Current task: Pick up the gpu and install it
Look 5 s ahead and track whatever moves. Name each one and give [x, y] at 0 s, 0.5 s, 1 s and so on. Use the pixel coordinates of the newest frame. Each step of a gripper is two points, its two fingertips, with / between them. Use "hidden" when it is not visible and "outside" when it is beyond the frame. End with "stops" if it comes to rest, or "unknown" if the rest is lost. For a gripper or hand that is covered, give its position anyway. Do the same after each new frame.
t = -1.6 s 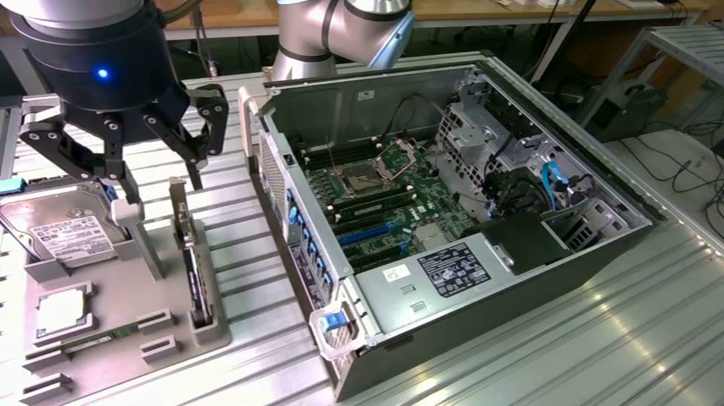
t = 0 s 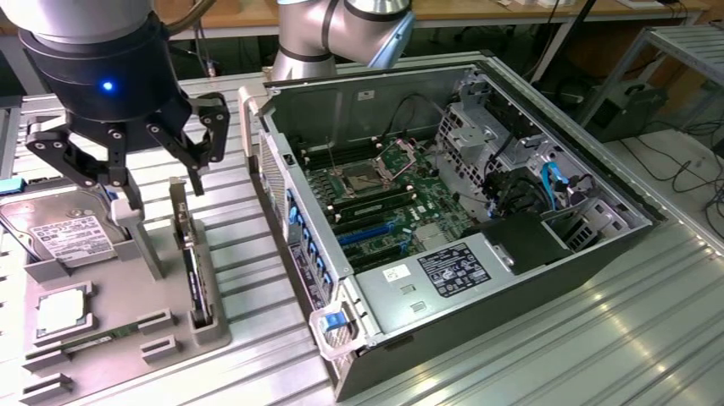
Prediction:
gripper: [196, 190]/[141, 202] [196, 192]/[142, 204] [197, 194]/[143, 206] [197, 195]/[143, 207] [198, 198]/[144, 210] [198, 199]/[145, 211] [199, 201]/[146, 213] [199, 202]/[146, 215] [199, 204]/[147, 216] stops

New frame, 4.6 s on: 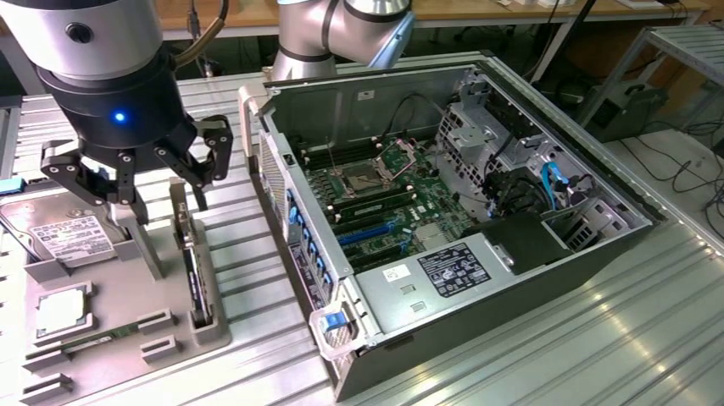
gripper: [200, 206]/[148, 218] [201, 208]/[148, 220] [201, 209]/[149, 222] [202, 212]/[150, 224] [203, 217]/[152, 229] [204, 221]/[153, 234] [205, 225]/[154, 238] [206, 230]/[155, 243] [207, 234]/[156, 247] [207, 237]/[157, 250] [209, 241]/[158, 254]

